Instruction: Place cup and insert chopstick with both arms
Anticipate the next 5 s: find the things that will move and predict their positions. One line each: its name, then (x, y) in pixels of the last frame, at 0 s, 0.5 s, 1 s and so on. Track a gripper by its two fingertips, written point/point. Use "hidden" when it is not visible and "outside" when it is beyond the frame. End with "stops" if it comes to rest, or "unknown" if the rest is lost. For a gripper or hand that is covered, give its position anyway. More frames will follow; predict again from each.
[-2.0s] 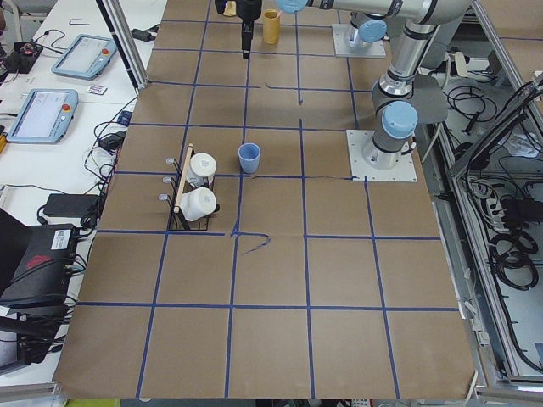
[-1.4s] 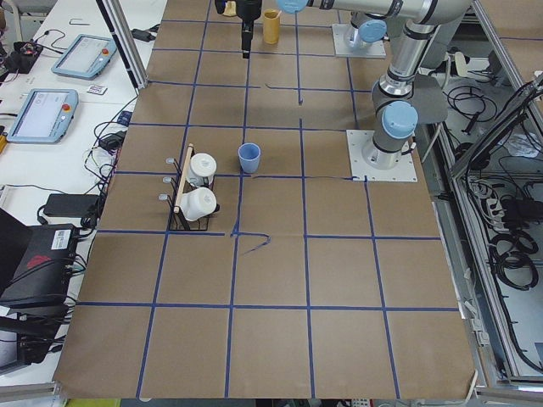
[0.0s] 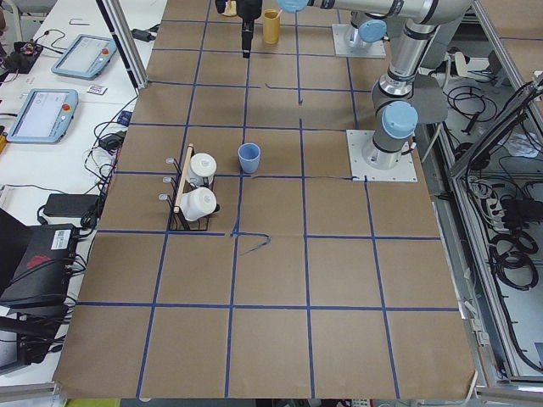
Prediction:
light blue cup: (249, 158) (249, 158) (249, 158) (249, 158) (249, 158) (249, 158) (249, 158) (249, 158) (248, 154) (247, 145) (246, 137)
robot's left gripper: (247, 59)/(248, 42) (247, 59)/(248, 42) (247, 59)/(248, 42) (247, 59)/(248, 43) (247, 61)/(249, 44) (248, 76)/(250, 59) (245, 126)/(250, 109) (251, 153)/(253, 135) (252, 154)/(253, 141) (252, 147)/(252, 146) (250, 134)/(250, 133)
robot's right gripper: outside outside outside outside outside (270, 3)/outside (277, 15)/(286, 6) (279, 17)/(288, 8) (280, 17)/(288, 9) stops

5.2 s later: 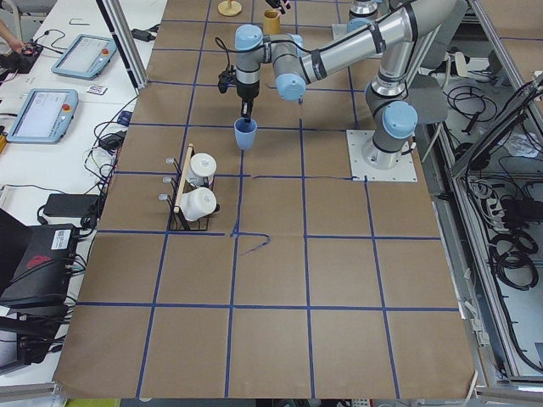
light blue cup: (245, 133) (245, 102) (245, 85) (244, 77) stops
pink chopstick: (276, 19) hidden hidden hidden hidden hidden hidden hidden (236, 21) (237, 37) (238, 46)
robot's left gripper: (248, 123)/(248, 122) (247, 91)/(247, 91) (243, 71)/(243, 71) (243, 68)/(243, 67) (245, 66)/(244, 65) (241, 66)/(238, 54) (233, 65)/(233, 49) (238, 66)/(241, 49) (245, 65)/(247, 47) stops
robot's right gripper: (285, 16)/(289, 11) (287, 15)/(289, 13) (287, 13)/(288, 12) (285, 6)/(286, 5) outside outside outside outside outside (240, 13)/(242, 13) (237, 20)/(239, 20)

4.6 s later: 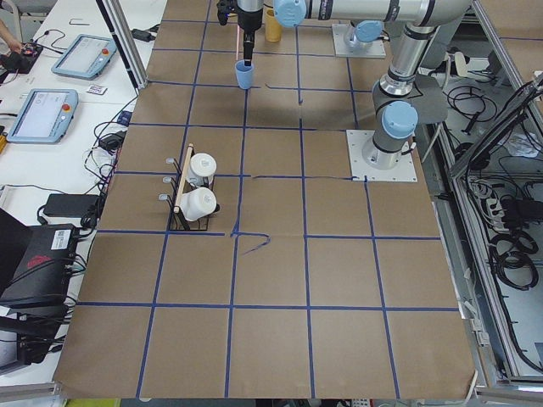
pink chopstick: (238, 42) (239, 48) (240, 53) (241, 58) stops
robot's right gripper: (239, 16)/(241, 16) (238, 22)/(240, 22) (239, 26)/(242, 26) (234, 26)/(246, 25) (230, 20)/(251, 20) (233, 7)/(253, 7) outside outside outside stops

